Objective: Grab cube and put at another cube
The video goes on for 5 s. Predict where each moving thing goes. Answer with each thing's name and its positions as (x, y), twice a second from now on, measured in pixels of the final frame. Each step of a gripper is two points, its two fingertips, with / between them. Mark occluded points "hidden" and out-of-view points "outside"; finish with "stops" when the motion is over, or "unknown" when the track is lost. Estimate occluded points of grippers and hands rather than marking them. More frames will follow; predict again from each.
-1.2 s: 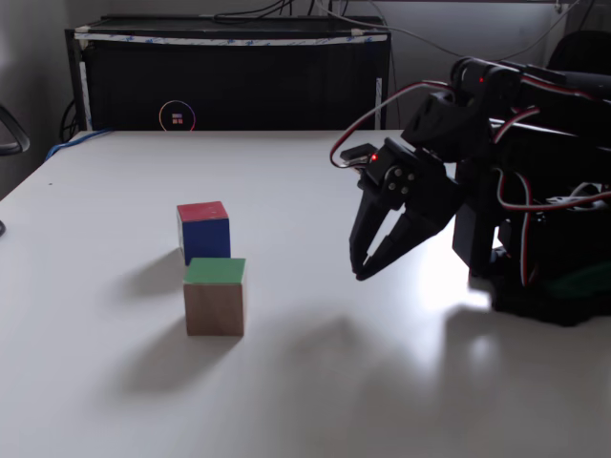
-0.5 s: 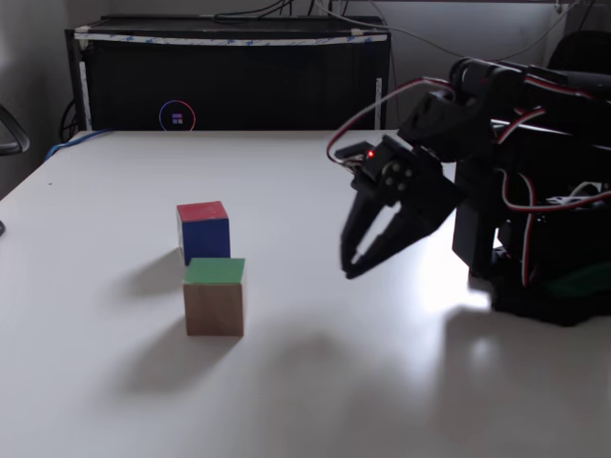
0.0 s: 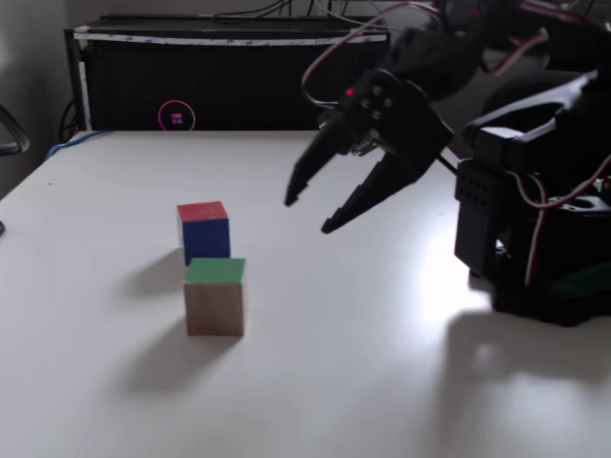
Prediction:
green-topped wooden cube: (216, 297) (216, 297) (216, 297) (214, 267) (211, 217) (208, 167) (206, 163) (205, 172) (204, 181) (203, 184) (201, 187)
gripper: (320, 233)/(292, 213) (286, 260)/(208, 236) (251, 270)/(170, 248) (243, 306)/(167, 294) (231, 294)/(182, 283) (224, 184)/(184, 165) (226, 176)/(193, 159) (223, 189)/(188, 173) (224, 198)/(189, 184) (221, 204)/(186, 190) (222, 201)/(167, 178)

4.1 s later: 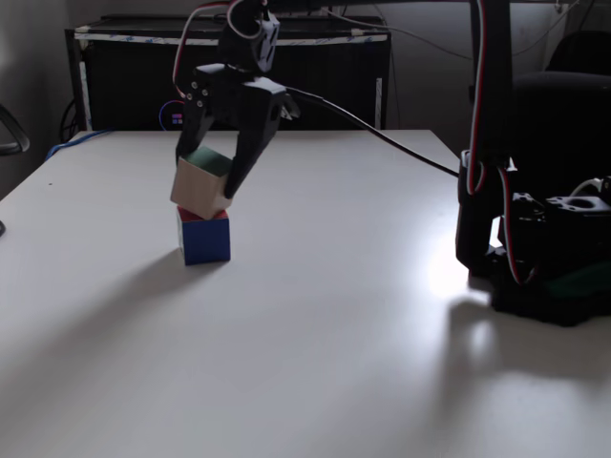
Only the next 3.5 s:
gripper: (224, 200)/(188, 186) (221, 204)/(186, 190) (219, 193)/(162, 168) (284, 157)/(214, 105) (316, 222)/(285, 186) (326, 263)/(326, 263) (360, 279)/(360, 279) (359, 278)/(359, 278)

